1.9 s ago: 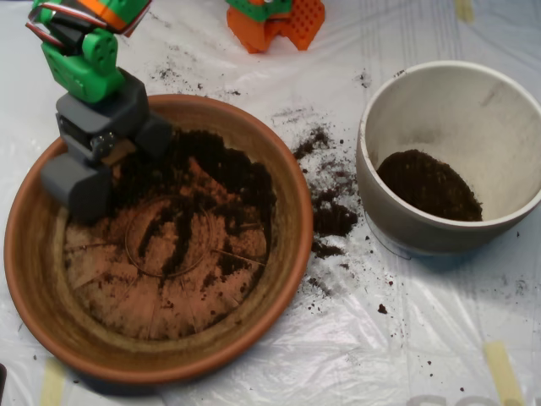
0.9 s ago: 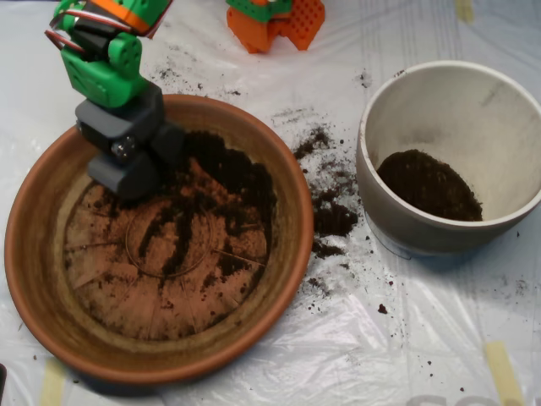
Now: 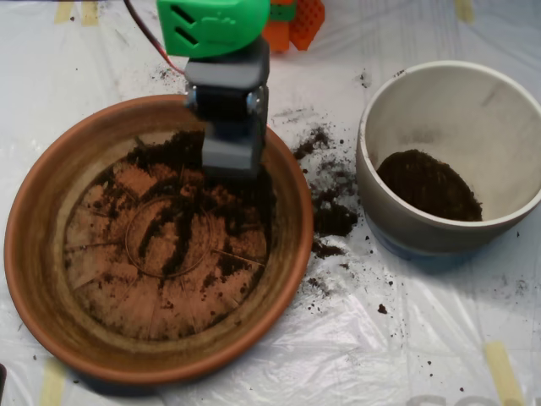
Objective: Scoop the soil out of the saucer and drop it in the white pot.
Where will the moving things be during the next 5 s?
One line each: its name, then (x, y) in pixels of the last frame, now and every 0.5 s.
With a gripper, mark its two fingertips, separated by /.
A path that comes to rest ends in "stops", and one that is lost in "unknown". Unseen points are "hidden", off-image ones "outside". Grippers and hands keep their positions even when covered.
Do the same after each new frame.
gripper: (238, 161)/(238, 163) (294, 146)/(294, 147) (437, 123)/(439, 124) (466, 112)/outside (427, 73)/(486, 81) (323, 102)/(350, 121) (219, 156)/(211, 194) (205, 175)/(191, 259) (199, 173)/(186, 262) (192, 178)/(174, 265) (188, 189)/(180, 231)

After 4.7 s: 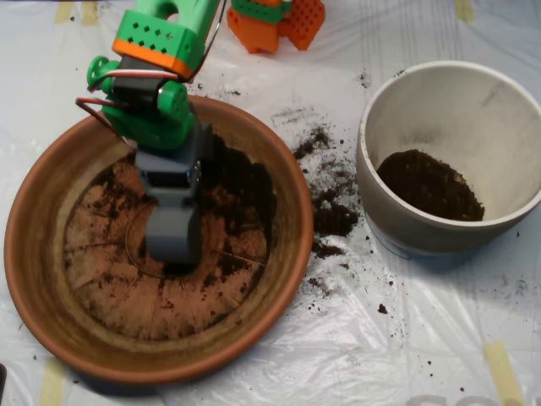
gripper: (193, 181)/(178, 259) (185, 185)/(179, 214) (217, 174)/(217, 178) (232, 174)/(232, 175) (278, 147)/(278, 147) (388, 111)/(388, 111) (445, 125)/(517, 147) (434, 104)/(526, 132) (442, 56)/(538, 58) outside outside

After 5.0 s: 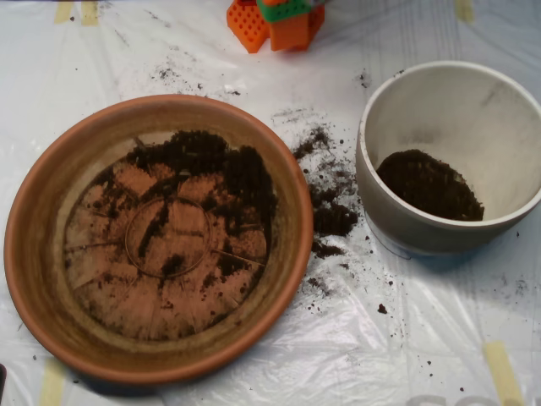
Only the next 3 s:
gripper: outside (337, 20)/outside (310, 77)/(320, 58) (324, 115)/(330, 115) (346, 129)/(346, 129) (344, 133)/(348, 134) (343, 131)/(343, 131)

